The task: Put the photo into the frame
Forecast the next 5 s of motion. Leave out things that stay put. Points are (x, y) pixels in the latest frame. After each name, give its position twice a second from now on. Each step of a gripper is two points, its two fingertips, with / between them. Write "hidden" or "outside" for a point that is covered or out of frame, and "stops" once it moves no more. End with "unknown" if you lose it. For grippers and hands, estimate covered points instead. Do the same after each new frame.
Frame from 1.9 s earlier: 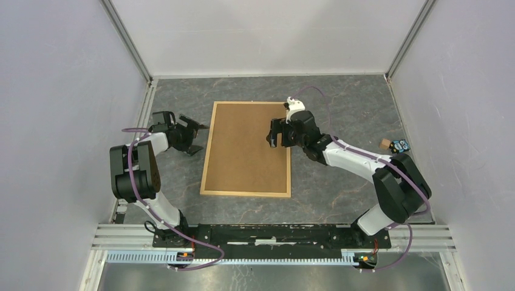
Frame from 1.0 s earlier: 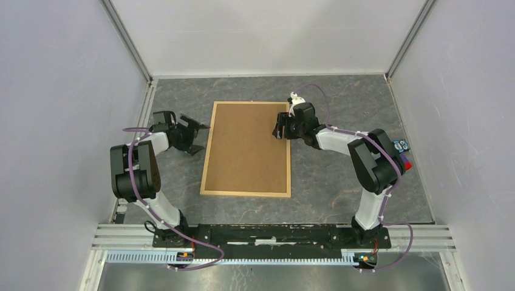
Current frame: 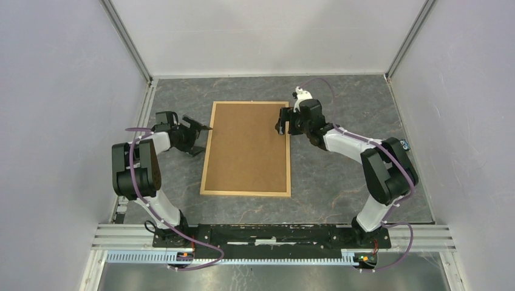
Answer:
wooden picture frame with brown backing: (249, 148) (257, 149) (268, 153) (272, 155) (272, 155) (273, 155) (272, 156) (268, 157) stops
robot's left gripper: (206, 148)/(212, 129) (215, 156)/(223, 138) (243, 184)/(257, 171) (226, 156)/(244, 145) (211, 133)/(226, 121) (216, 139)/(230, 126) (213, 159)/(227, 145) (212, 154)/(230, 144) (213, 161)/(232, 151) (214, 160)/(232, 150) (230, 157)/(245, 145)
robot's right gripper: (277, 126)/(294, 124) (281, 133)/(297, 132) (274, 119)/(289, 117) (297, 116)/(317, 115) (326, 138)/(343, 150) (325, 147)/(338, 162) (313, 133)/(330, 139) (307, 133)/(325, 137) stops

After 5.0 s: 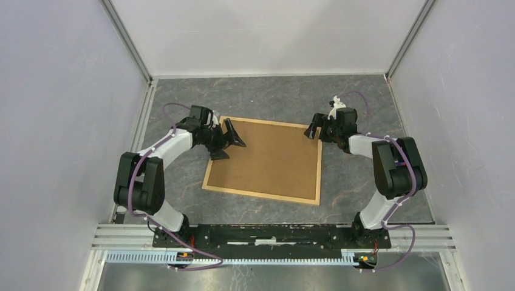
robot's left gripper: (230, 157)/(245, 146) (219, 152)/(238, 144) (229, 153)/(250, 149) (224, 151)/(245, 148) (209, 147)/(230, 142) (207, 146)/(223, 142) (207, 153)/(217, 151) (211, 157)/(215, 157) stops
robot's right gripper: (304, 133)/(321, 135) (307, 136)/(325, 138) (310, 143)/(330, 142) (309, 172)/(327, 169) (322, 169)/(344, 167) (318, 172)/(339, 169) (320, 172)/(339, 170) (324, 180)/(336, 179) (319, 184)/(329, 183) (318, 182)/(324, 182) (317, 183)/(323, 183)

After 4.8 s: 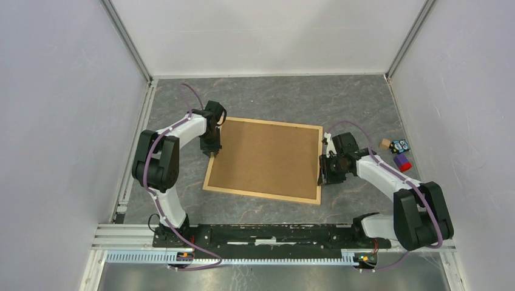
robot's left gripper: (212, 157)/(215, 157) (211, 157)/(215, 157) (212, 157)/(215, 157) (212, 157)/(215, 157) (212, 157)/(215, 157) (212, 157)/(216, 157) (212, 164)/(216, 163) (213, 169)/(217, 168) stops
robot's right gripper: (317, 183)/(324, 183) (316, 184)/(322, 184) (318, 182)/(325, 182) (318, 184)/(324, 184) (318, 184)/(323, 184) (317, 184)/(321, 184) (319, 175)/(328, 175) (327, 175)/(333, 174) (323, 175)/(328, 174) stops

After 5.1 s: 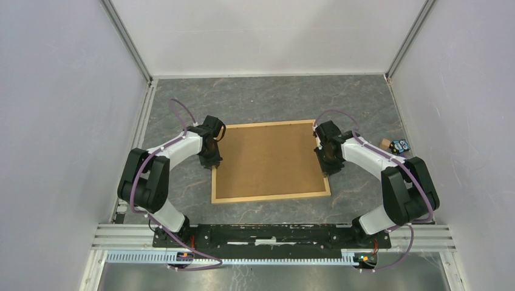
robot's right gripper: (325, 175)/(329, 174) (324, 175)/(328, 175) (323, 175)/(327, 175) (322, 177)/(326, 176) (320, 177)/(326, 176) (316, 172)/(326, 170) (315, 146)/(324, 145) (316, 142)/(324, 141) (317, 144)/(323, 143) stops

